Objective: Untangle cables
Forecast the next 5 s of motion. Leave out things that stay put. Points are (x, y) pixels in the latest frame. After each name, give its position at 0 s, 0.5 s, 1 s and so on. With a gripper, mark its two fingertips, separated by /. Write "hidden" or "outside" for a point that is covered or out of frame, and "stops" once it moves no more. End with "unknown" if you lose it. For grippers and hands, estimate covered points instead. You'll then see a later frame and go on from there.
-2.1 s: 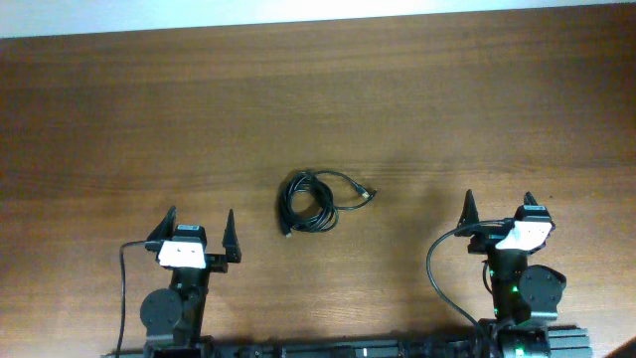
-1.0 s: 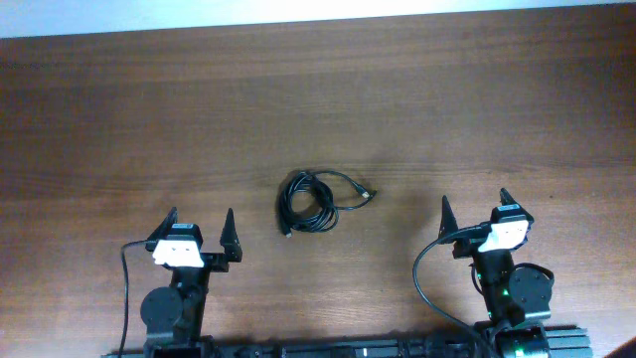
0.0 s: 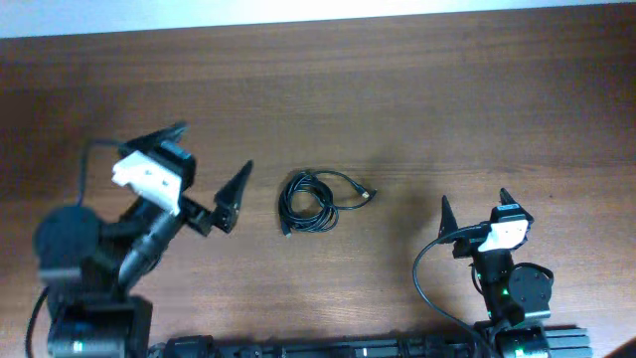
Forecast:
short thin black cable: (314, 201) (314, 201) (314, 201) (314, 201) (312, 200) (315, 186) (323, 162) (331, 139) (332, 135) (333, 136) (351, 145)
long black cable: (311, 202) (311, 202) (311, 202) (311, 202) (309, 201) (312, 186) (320, 162) (328, 138) (328, 132) (329, 133) (348, 143)
black cable with wide silver plug: (314, 202) (314, 202) (314, 202) (314, 202) (312, 201) (315, 187) (324, 165) (332, 142) (334, 139) (335, 140) (354, 151)
robot's left gripper: (180, 126)/(243, 160) (211, 117)/(256, 128) (244, 170)/(287, 167) (241, 156)/(281, 154) (238, 172)/(282, 170) (255, 167)/(293, 160) (255, 143)/(291, 138) (289, 136)/(290, 136) (302, 137)/(302, 137) (308, 111)/(309, 111) (307, 121)/(307, 121)
robot's right gripper: (445, 197)/(498, 191) (445, 197)/(497, 191) (408, 227)/(445, 190) (393, 181)/(423, 155) (317, 213)/(337, 212) (300, 127)/(300, 127) (341, 130)/(368, 137) (346, 143)/(382, 149) (355, 148)/(355, 148) (349, 107)/(377, 113) (368, 107)/(373, 109)

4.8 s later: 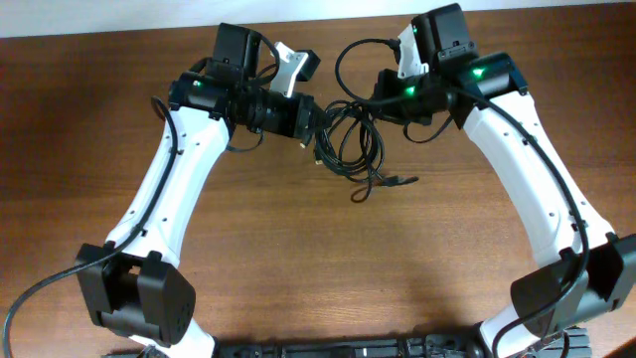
short thin black cable: (353, 146) (349, 144) (347, 130) (349, 130) (355, 140) (329, 117) (350, 120) (388, 97) (365, 121) (355, 139) (391, 130)
long black cable: (350, 144) (345, 142) (343, 127) (345, 127) (350, 139) (306, 129) (340, 121) (241, 137) (266, 116) (281, 104) (261, 127)
black cable with wide silver plug: (356, 151) (352, 150) (349, 135) (352, 134) (358, 146) (316, 135) (345, 130) (249, 142) (273, 124) (289, 114) (276, 137)
robot's left gripper: (328, 121)/(329, 121) (318, 118)/(319, 118) (251, 126)/(251, 126) (329, 110)/(329, 110) (319, 123)/(319, 123) (257, 117)/(257, 116) (324, 95)/(324, 96) (201, 127)/(202, 126) (284, 85)/(284, 85) (257, 84)/(257, 84) (189, 118)/(190, 118)
robot's right gripper: (367, 107)/(368, 107) (323, 129)/(347, 132) (406, 89)/(407, 89) (344, 99)/(372, 103) (325, 120)/(343, 121) (447, 90)/(447, 90) (375, 111)/(396, 115) (468, 111)/(468, 111) (383, 114)/(429, 120) (361, 133)/(403, 130) (469, 79)/(469, 79)

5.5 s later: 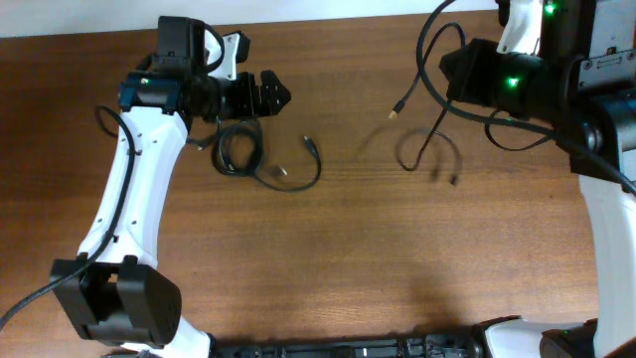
short thin black cable: (427, 121) (402, 113) (397, 122) (343, 32) (158, 61) (55, 65) (51, 65) (50, 65) (71, 71) (92, 80) (94, 86)
robot's left gripper: (247, 104)/(288, 96) (360, 80)/(373, 115) (394, 92)/(398, 107) outside outside (49, 84)/(81, 66) (100, 99)/(113, 97) (70, 87)/(113, 83) (133, 86)/(133, 86) (92, 67)/(105, 55) (117, 91)/(117, 91)
robot's right gripper: (443, 65)/(444, 65) (430, 11)/(430, 11) (420, 15)/(420, 15) (490, 58)/(512, 102) (403, 114)/(440, 133) (396, 120)/(435, 138) (399, 130)/(438, 148) (395, 159)/(434, 174) stops

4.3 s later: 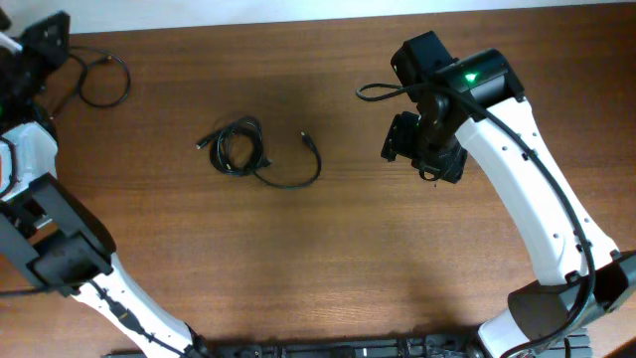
short thin black cable: (91, 78) (93, 84) (95, 90) (97, 96) (94, 112) (92, 109) (88, 97) (87, 92) stops
long black cable: (238, 148) (238, 148) (238, 148) (238, 148) (238, 148) (238, 148) (238, 148) (238, 148) (245, 145) (279, 132) (312, 118)
black cable with wide silver plug: (263, 159) (263, 159) (263, 159) (263, 159) (263, 159) (263, 159) (263, 159) (263, 159) (269, 156) (297, 143) (326, 130)
robot's left gripper: (68, 20)/(69, 19) (108, 78)/(108, 78) (128, 120)/(128, 120) (59, 35)/(101, 19) (72, 98)/(89, 87) (111, 114)/(140, 98) (118, 145)/(118, 145) (140, 94)/(153, 82) (208, 115)/(245, 116) (227, 140)/(237, 142) (269, 80)/(269, 80)
robot's right gripper: (394, 158)/(433, 173) (395, 161)/(434, 176) (395, 161)/(434, 175) (395, 162)/(435, 175) (395, 161)/(434, 174) (400, 152)/(452, 166) (401, 153)/(453, 167) (402, 158)/(455, 172) (459, 141)/(508, 166) (436, 155)/(484, 176) (331, 127)/(368, 138)

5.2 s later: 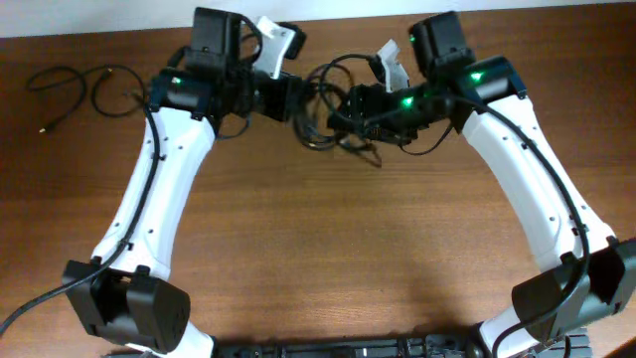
long black cable: (326, 112) (284, 65) (314, 93) (343, 121) (324, 124) (301, 105) (313, 85) (322, 89) (322, 82) (300, 81) (290, 90)
black cable with wide silver plug: (337, 125) (296, 79) (337, 112) (378, 145) (418, 143) (383, 151) (308, 182) (310, 188) (316, 181) (376, 171) (424, 163)
robot's left gripper: (306, 93)/(306, 93) (254, 46)/(254, 46) (328, 80)/(328, 80) (277, 102)/(277, 102) (210, 103)/(210, 103) (158, 103)/(158, 103) outside outside outside (172, 21)/(172, 21) (112, 69)/(112, 69)
robot's right gripper: (330, 122)/(359, 131) (390, 138)/(399, 141) (344, 129)/(369, 133) (394, 144)/(395, 144) (448, 133)/(448, 133) (518, 136)/(521, 138) (379, 113)/(416, 114) (348, 137)/(393, 135) (341, 123)/(385, 122) (420, 126)/(420, 126) (477, 106)/(479, 107)

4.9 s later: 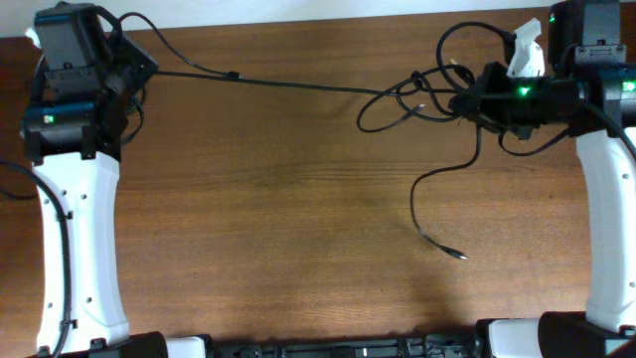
long black cable: (288, 86) (299, 106) (314, 122) (325, 99) (268, 89) (183, 75) (94, 60) (73, 131) (62, 175) (68, 179) (69, 178)
black cable with wide silver plug: (440, 155) (357, 194) (296, 220) (327, 190) (357, 160) (410, 172) (467, 196) (473, 201) stops
robot's left gripper: (124, 61)/(124, 61) outside outside outside (146, 18)/(146, 18) (58, 83)/(58, 83) (49, 40)/(49, 40) outside outside outside (14, 178)/(31, 159)
robot's right gripper: (458, 107)/(458, 107) (440, 109)/(478, 120) (379, 136)/(390, 137) (325, 161)/(353, 154) (408, 140)/(408, 140) (560, 122)/(560, 122) (567, 118)/(567, 118) (491, 112)/(528, 131) (488, 116)/(525, 135) (488, 117)/(525, 135) (481, 115)/(518, 133)

